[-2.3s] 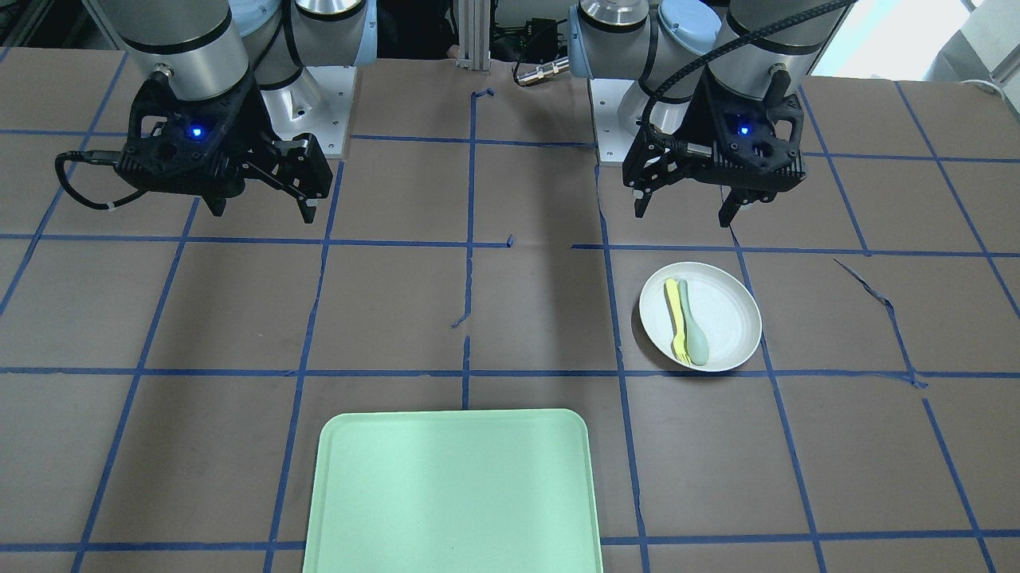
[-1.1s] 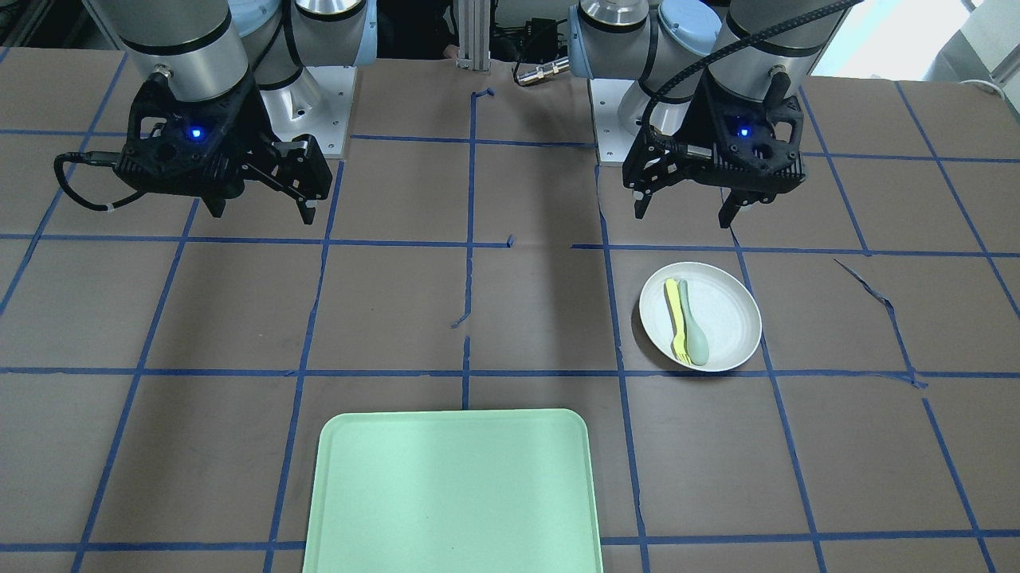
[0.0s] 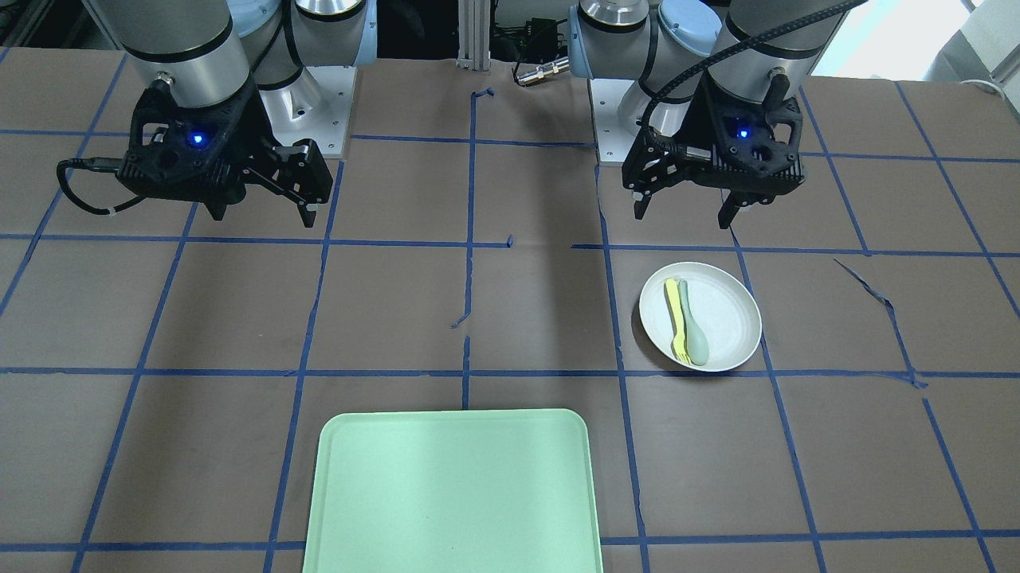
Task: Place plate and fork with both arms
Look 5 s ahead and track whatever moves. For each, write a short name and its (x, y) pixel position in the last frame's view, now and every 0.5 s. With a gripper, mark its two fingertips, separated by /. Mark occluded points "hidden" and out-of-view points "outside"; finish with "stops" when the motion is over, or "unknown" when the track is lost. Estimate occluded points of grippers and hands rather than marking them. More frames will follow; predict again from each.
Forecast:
white round plate: (700, 317) (700, 317) (700, 317) (700, 317) (700, 317) (694, 327) (687, 339) (630, 381) (553, 436) (477, 490) (456, 505)
yellow plastic fork: (676, 320) (676, 320) (676, 320) (676, 320) (676, 320) (670, 331) (663, 344) (607, 387) (531, 442) (456, 497) (435, 512)
pale green spoon: (692, 325) (692, 325) (692, 325) (692, 325) (692, 325) (686, 335) (681, 346) (625, 387) (551, 441) (476, 495) (456, 509)
robot's left gripper: (717, 224)/(640, 215) (716, 225)/(640, 216) (736, 260)/(669, 255) (786, 292)/(734, 286) (779, 313)/(738, 310) (757, 321)/(750, 321) (747, 336)/(745, 336) (682, 382)/(679, 381) (571, 480)/(568, 480) (526, 511)/(524, 511) (540, 507)/(516, 504)

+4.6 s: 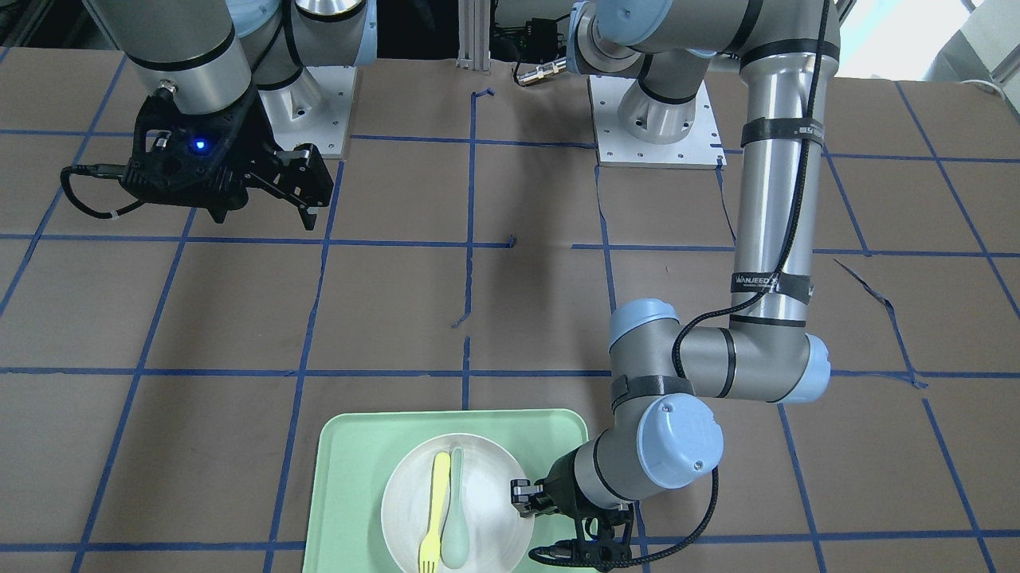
robot's left gripper: (525, 512)/(521, 512) (556, 496)/(515, 490) (644, 380)/(573, 375) (681, 267)/(604, 263) (679, 254)/(603, 249) (676, 256)/(601, 252) stops
robot's right gripper: (310, 225)/(228, 218) (310, 225)/(228, 218) (310, 225)/(228, 218) (310, 225)/(227, 219) (315, 254)/(233, 249) (373, 422)/(294, 421) (422, 521)/(354, 511) (443, 512)/(404, 505) (449, 501)/(411, 495) (445, 498)/(416, 493) (437, 493)/(421, 490)

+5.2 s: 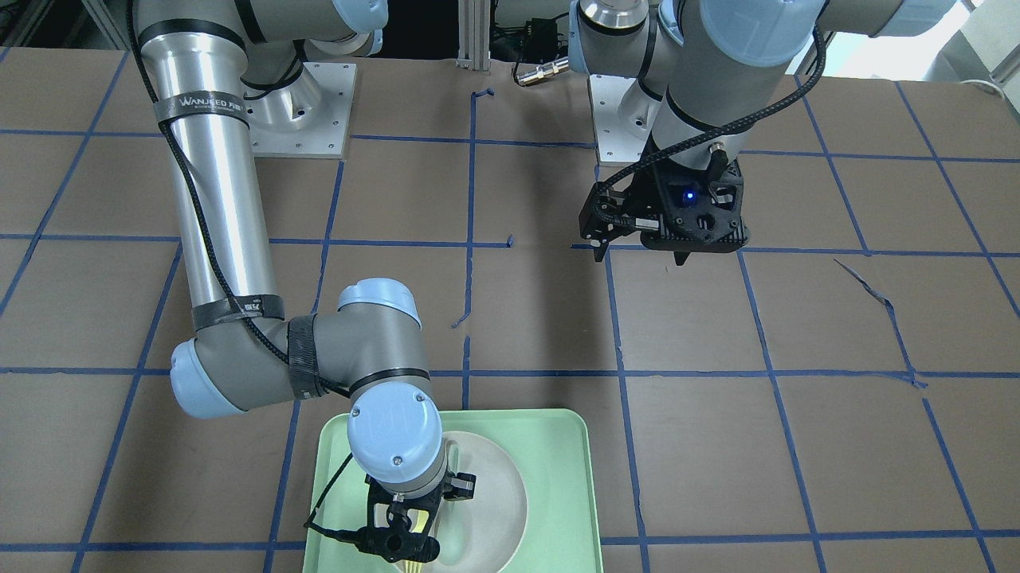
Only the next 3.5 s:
yellow plastic fork: (422, 516) (397, 510) (371, 505) (352, 501) stops
robot's right gripper: (435, 493)/(422, 491) (423, 491)/(409, 490) (372, 487)/(357, 487) (362, 478)/(345, 479) (372, 470)/(320, 474) (336, 360)/(261, 359) (311, 238)/(229, 235) (321, 219)/(240, 218)

